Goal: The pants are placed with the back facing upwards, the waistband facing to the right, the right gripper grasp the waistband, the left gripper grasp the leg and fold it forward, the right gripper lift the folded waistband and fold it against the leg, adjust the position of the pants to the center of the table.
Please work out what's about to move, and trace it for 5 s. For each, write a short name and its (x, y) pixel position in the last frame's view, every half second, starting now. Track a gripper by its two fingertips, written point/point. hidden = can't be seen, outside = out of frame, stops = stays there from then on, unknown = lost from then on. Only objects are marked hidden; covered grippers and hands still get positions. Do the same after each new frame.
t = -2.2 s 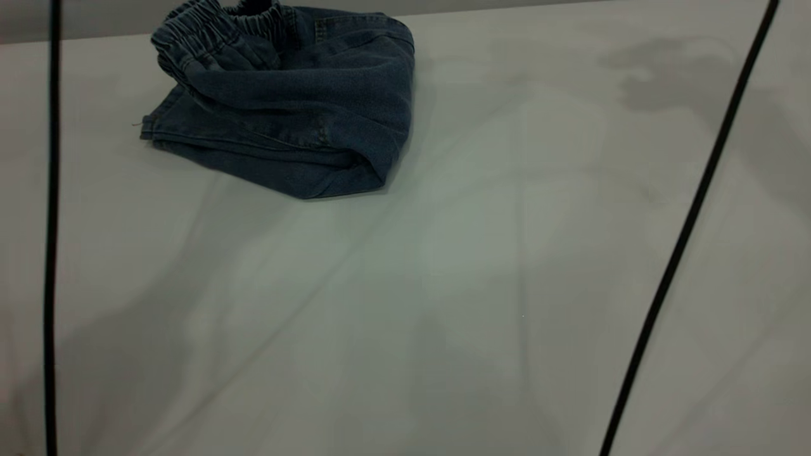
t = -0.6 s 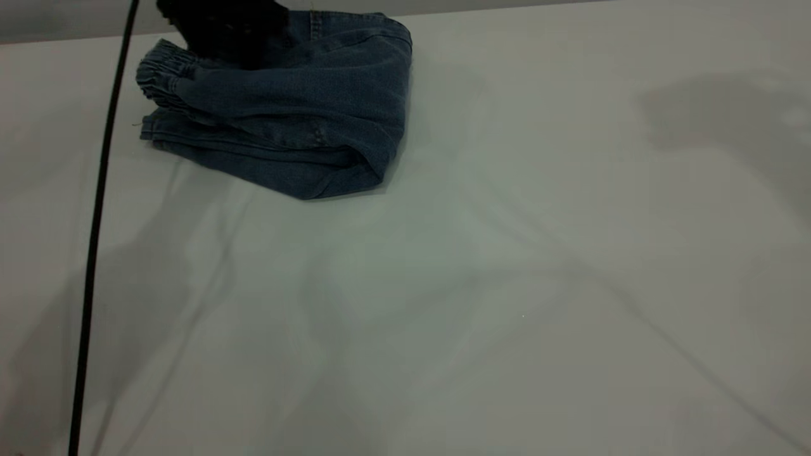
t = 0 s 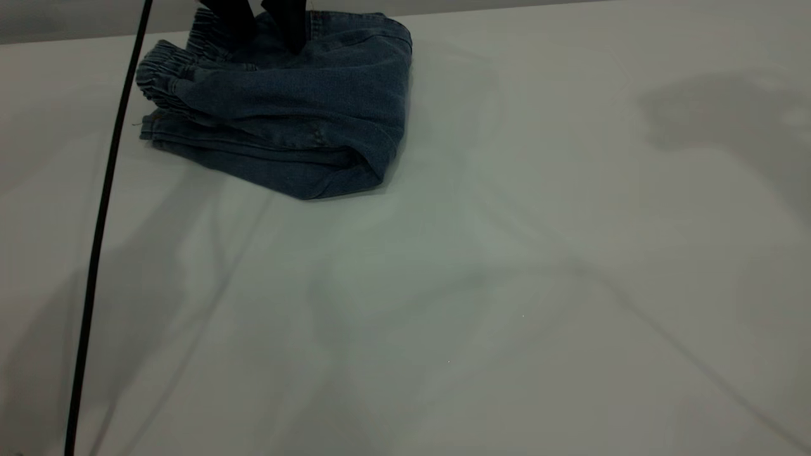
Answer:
folded blue denim pants: (288, 99) (290, 99) (291, 99) (367, 127) (376, 130) (380, 131) (383, 133) (387, 135) (391, 137) stops
left black gripper: (246, 39)/(297, 52) (277, 76)/(322, 88) (291, 90)/(332, 103) (376, 108)/(417, 121) (390, 73)/(432, 104) (381, 99)/(406, 115) (383, 110)/(410, 123) (384, 108)/(410, 120) (385, 103)/(407, 115) stops

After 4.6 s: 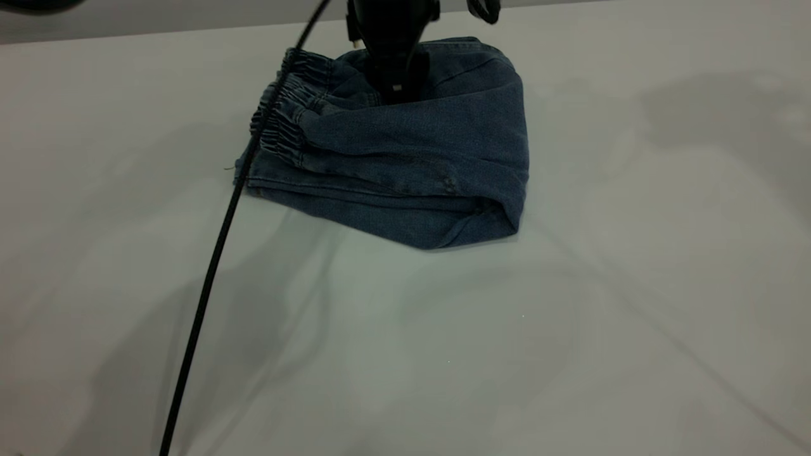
left black gripper: (385, 96)/(402, 108) (386, 106)/(404, 117) (387, 115)/(405, 125) (387, 94)/(415, 112) (387, 73)/(425, 98) outside outside outside outside outside outside

